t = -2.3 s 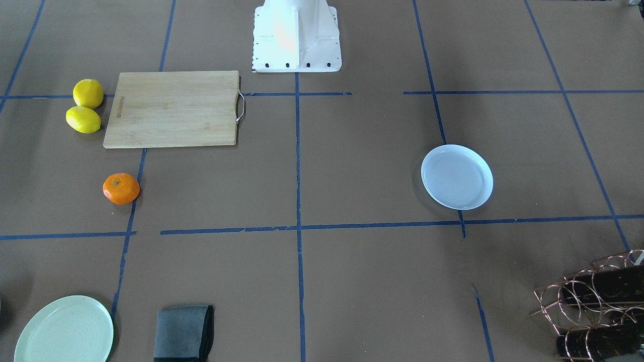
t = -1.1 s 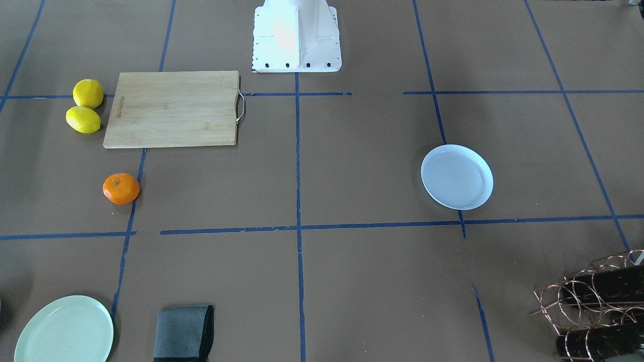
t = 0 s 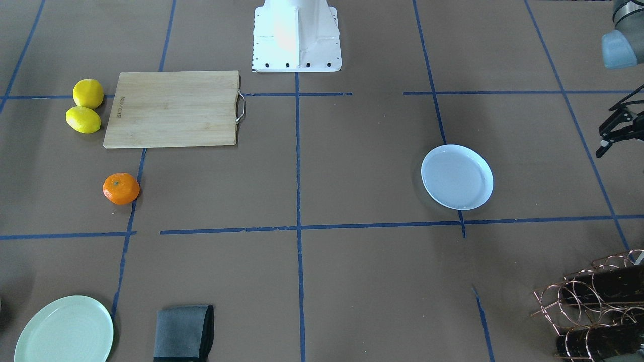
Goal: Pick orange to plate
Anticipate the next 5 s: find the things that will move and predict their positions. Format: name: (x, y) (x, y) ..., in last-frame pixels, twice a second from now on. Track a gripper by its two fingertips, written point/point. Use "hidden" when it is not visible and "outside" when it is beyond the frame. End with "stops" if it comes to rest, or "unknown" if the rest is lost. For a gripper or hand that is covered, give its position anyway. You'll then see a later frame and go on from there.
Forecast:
light blue plate: (457, 177) (457, 177) (457, 177) (457, 177) (435, 180) (411, 184) (378, 186) (330, 183) (308, 182) (301, 182) (297, 182)
robot's left gripper: outside/(602, 157) (565, 182)/(529, 172) (522, 182)/(490, 176) (504, 180)/(476, 176) (486, 180)/(482, 180) (468, 178)/(467, 178) (401, 192)/(400, 191) (337, 180)/(336, 180) (336, 180)/(331, 180) (370, 173)/(335, 167) (515, 178)/(468, 165)

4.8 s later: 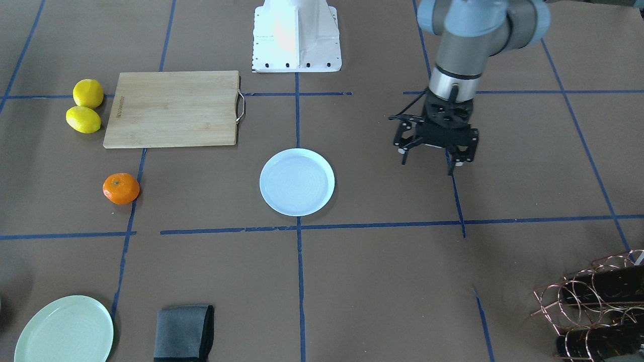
orange: (121, 188) (121, 188) (121, 188) (121, 188) (121, 188) (121, 188) (121, 188) (121, 188) (135, 189) (166, 190) (233, 188)
robot's left gripper: (445, 172)/(404, 163) (633, 178)/(580, 164) outside outside outside stops
robot's right gripper: outside outside outside outside (26, 164)/outside (112, 187)/(68, 196) (129, 189)/(87, 198) (136, 190)/(95, 198) (138, 190)/(102, 198) (187, 193)/(157, 198) (279, 191)/(249, 193)

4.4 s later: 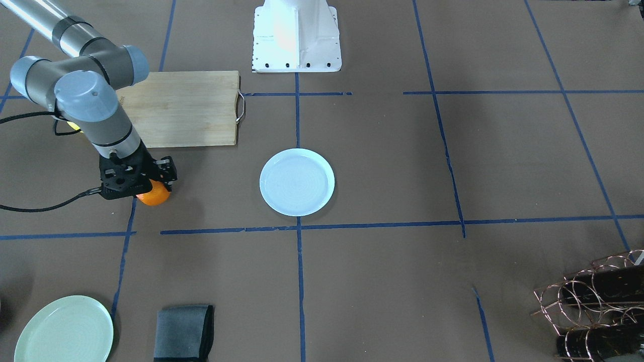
orange: (152, 190) (219, 188) (285, 187) (300, 187) stops
robot's right gripper: (167, 192)/(137, 198) (262, 193)/(232, 196) (316, 190)/(288, 189) (313, 191)/(285, 190) (318, 188)/(282, 187) (271, 194)/(228, 199) (152, 205)/(103, 219) outside outside outside outside

